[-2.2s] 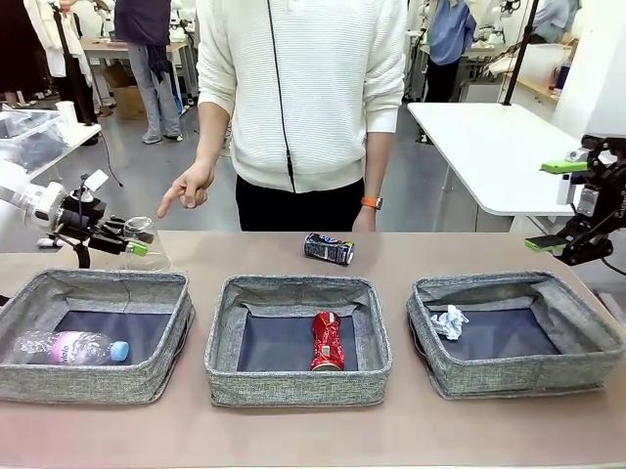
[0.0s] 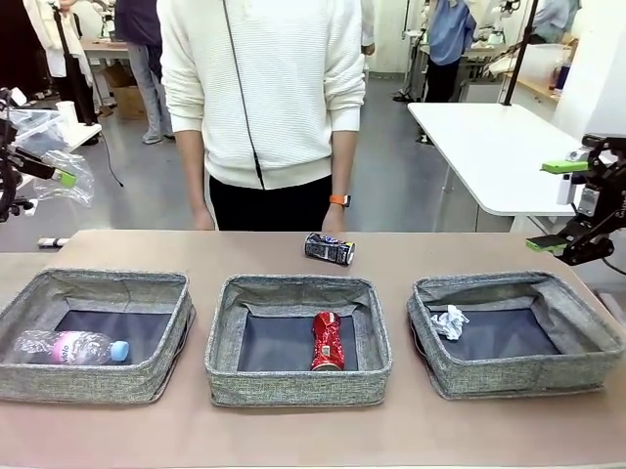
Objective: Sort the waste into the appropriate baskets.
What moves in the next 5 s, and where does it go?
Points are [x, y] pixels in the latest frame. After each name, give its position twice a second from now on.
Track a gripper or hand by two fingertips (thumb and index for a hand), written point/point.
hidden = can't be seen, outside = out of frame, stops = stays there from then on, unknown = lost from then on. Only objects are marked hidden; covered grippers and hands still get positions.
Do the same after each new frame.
clear plastic cup: [65, 179] [66, 180] [171, 190] [207, 208] [249, 207] [294, 192] [323, 165] [324, 124] [307, 114] [300, 92] [299, 93]
hand on the left: [212, 234]/[206, 245] [221, 234]/[215, 245] [233, 233]/[227, 245] [234, 233]/[228, 245] stops
hand on the right: [321, 234]/[327, 247] [336, 234]/[342, 247] [344, 235]/[350, 248] stops
robot's left gripper: [79, 185]/[79, 184] [79, 184]/[79, 184] [186, 195]/[186, 195] [235, 224]/[234, 224] [237, 217]/[237, 217] [299, 199]/[299, 199] [326, 149]/[325, 149] [327, 113]/[326, 113] [311, 102]/[310, 102] [305, 83]/[304, 83] [304, 85]/[303, 85]

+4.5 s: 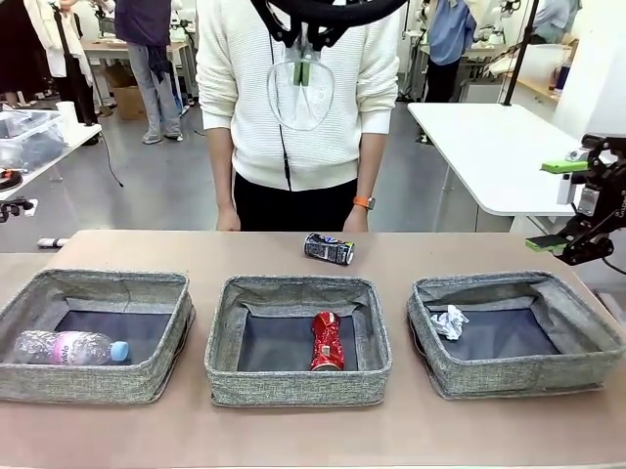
clear plastic cup: [300, 92] [299, 93] [300, 93] [300, 93] [300, 93] [300, 93] [300, 93] [238, 76] [97, 73] [83, 177] [68, 280]
hand on the left: [239, 233]/[233, 245] [238, 233]/[232, 245] [239, 233]/[233, 245] [237, 225]/[235, 236] [225, 202]/[217, 212] [202, 201]/[161, 215] [202, 202]/[155, 217] stops
robot's left gripper: [305, 83]/[304, 83] [304, 85]/[303, 85] [305, 85]/[304, 85] [305, 85]/[304, 85] [305, 85]/[304, 85] [305, 85]/[304, 85] [305, 85]/[304, 85] [245, 72]/[244, 72] [112, 79]/[111, 79] outside [40, 309]/[39, 310]

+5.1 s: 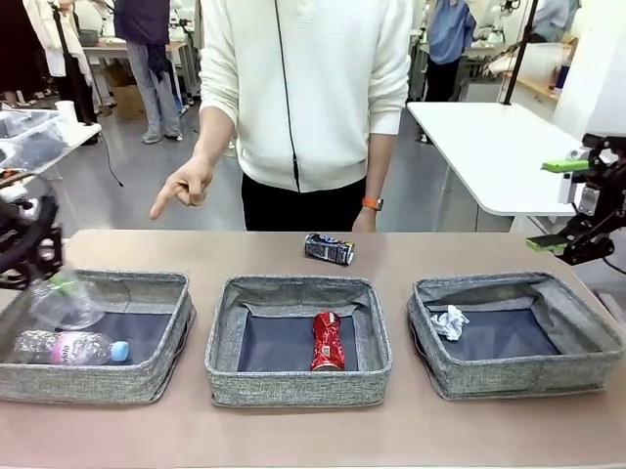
clear plastic cup: [66, 301] [97, 289] [115, 310] [137, 322] stops
hand on the left: [197, 202]/[153, 218] [194, 204]/[150, 219] [193, 205]/[150, 221] [201, 209]/[165, 222] [235, 226]/[227, 232] [211, 232]/[205, 244] [222, 232]/[215, 245] [233, 232]/[226, 245] [236, 232]/[230, 245] stops
hand on the right: [352, 235]/[358, 248] [351, 235]/[357, 248] [349, 235]/[355, 248] [345, 235]/[351, 248] [333, 233]/[339, 246] [324, 232]/[330, 245] [334, 234]/[339, 246] [343, 235]/[349, 248] [334, 219]/[344, 237] [321, 198]/[336, 224] [307, 178]/[328, 210]
robot's left gripper: [60, 297]/[60, 298] [99, 273]/[84, 285] [104, 258]/[68, 285] [106, 251]/[62, 284] [124, 177]/[104, 227] [67, 153]/[96, 206] stops

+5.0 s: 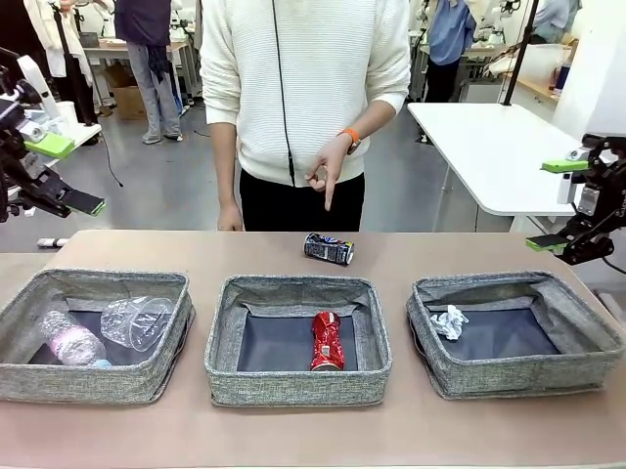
black drink can: [329, 249] [329, 249] [329, 249] [329, 249] [329, 249] [329, 249] [329, 249] [329, 249] [329, 249] [330, 248] [361, 238]
robot's right gripper: [535, 242]/[546, 170] [447, 227]/[431, 180] [381, 228]/[349, 225] [378, 233]/[353, 241] [365, 209]/[351, 227] [346, 226]/[334, 243] [335, 239]/[326, 256] [329, 246]/[321, 256] [327, 248]/[321, 255] [326, 250]/[321, 255] [350, 245]/[343, 250]

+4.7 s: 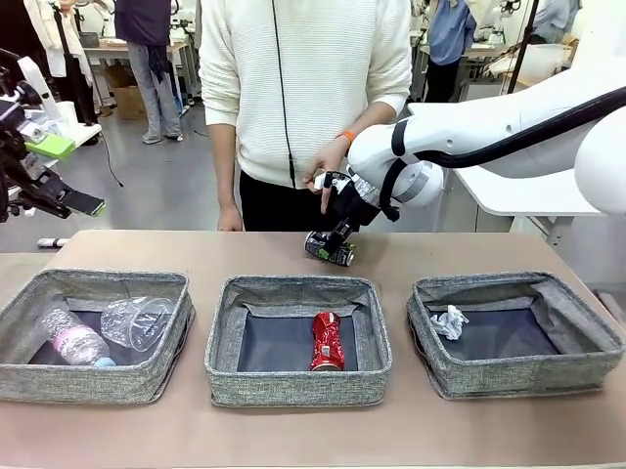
black drink can: [330, 248] [381, 231] [420, 241] [402, 246] [348, 201] [328, 142] [311, 87] [309, 61] stops
hand on the left: [241, 231]/[235, 244] [253, 231]/[246, 244] [264, 230]/[257, 243] [239, 231]/[233, 244] [237, 232]/[231, 245] [245, 233]/[239, 246] [253, 234]/[246, 247] [258, 235]/[251, 248] stops
hand on the right: [304, 182]/[324, 214] [319, 184]/[326, 213] [378, 231]/[383, 243] [343, 233]/[349, 245] [344, 234]/[350, 246] [351, 234]/[357, 247] [358, 235]/[364, 248] [364, 236]/[370, 249] [363, 236]/[369, 249] [357, 235]/[362, 247] [331, 217]/[333, 235]
robot's right gripper: [326, 250]/[322, 256] [382, 233]/[372, 237] [416, 244]/[398, 244] [400, 249]/[382, 245] [357, 208]/[332, 203] [320, 149]/[290, 147] [327, 99]/[297, 98] [325, 81]/[294, 81] stops

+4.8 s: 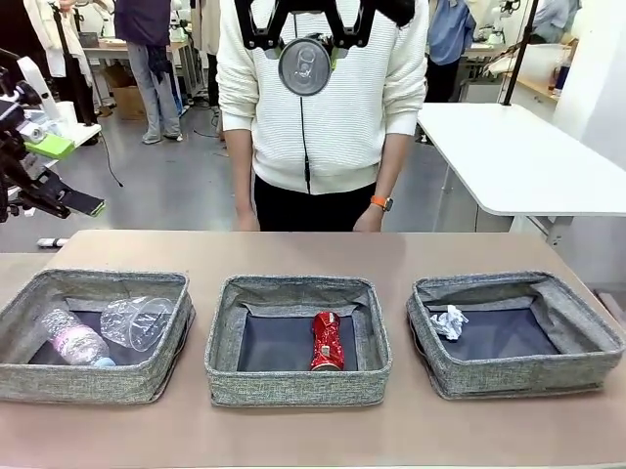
black drink can: [306, 64] [306, 64] [306, 64] [303, 91] [313, 191] [331, 278] [331, 277] [289, 331] [274, 345] [285, 340] [287, 340]
hand on the left: [258, 235]/[251, 248] [258, 234]/[251, 247] [258, 234]/[251, 246] [259, 234]/[252, 246] [259, 234]/[252, 246] [257, 234]/[250, 246] [255, 234]/[248, 246] [252, 234]/[245, 247] [242, 235]/[236, 248] [230, 236]/[223, 248] [232, 236]/[226, 249]
hand on the right: [353, 234]/[358, 246] [298, 193]/[294, 219] [293, 205]/[304, 236] [295, 205]/[306, 237] [296, 205]/[308, 237] [295, 206]/[307, 237] [293, 206]/[305, 237] [294, 208]/[306, 239] [308, 210]/[318, 238] [345, 230]/[352, 244] [350, 234]/[357, 246]
robot's right gripper: [324, 83]/[292, 83] [324, 83]/[292, 83] [324, 83]/[292, 83] [323, 86]/[292, 86] [324, 207]/[299, 208] [334, 281]/[313, 281] [345, 276]/[300, 275] [346, 276]/[300, 275] [349, 274]/[296, 272] [340, 247]/[302, 217] [483, 211]/[503, 132]

